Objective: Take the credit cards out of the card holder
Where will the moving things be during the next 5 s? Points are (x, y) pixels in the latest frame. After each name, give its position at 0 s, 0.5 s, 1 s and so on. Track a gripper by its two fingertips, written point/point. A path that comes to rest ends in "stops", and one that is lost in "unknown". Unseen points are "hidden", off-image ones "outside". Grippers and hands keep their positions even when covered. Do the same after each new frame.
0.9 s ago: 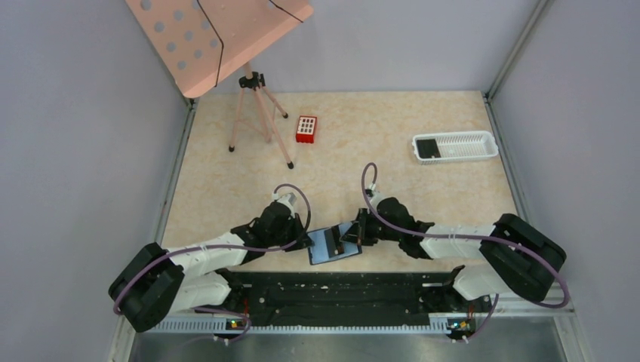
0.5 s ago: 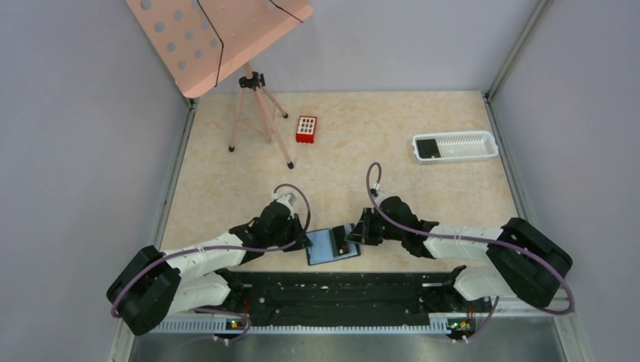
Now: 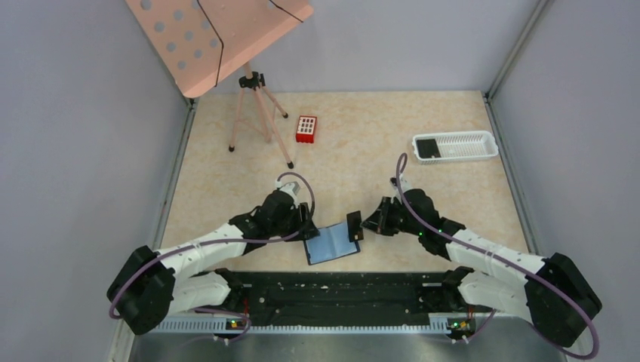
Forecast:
black credit card: (355, 226) (370, 194) (410, 156) (436, 140) (433, 143) (429, 145) (428, 147) stops
robot's left gripper: (306, 235)/(319, 233) (278, 201)/(307, 203) (260, 199)/(290, 206) stops
robot's right gripper: (362, 224)/(362, 224) (377, 193)/(377, 193) (420, 154)/(420, 154) (446, 136)/(446, 136) (438, 143)/(438, 143) (435, 146)/(435, 146) (435, 146)/(439, 148) (435, 142)/(444, 146) (423, 143)/(435, 146) stops

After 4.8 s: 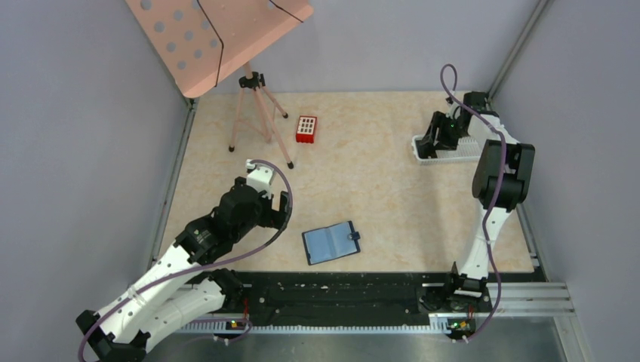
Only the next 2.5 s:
robot's left gripper: (261, 199)/(290, 209) (261, 199)/(290, 209) (260, 199)/(289, 208) (256, 198)/(286, 206) (246, 195)/(277, 201) (246, 195)/(276, 202)
robot's right gripper: (420, 144)/(431, 148) (419, 144)/(430, 148) (425, 137)/(437, 141) (399, 165)/(424, 166) (399, 194)/(422, 191) (400, 192)/(423, 185)

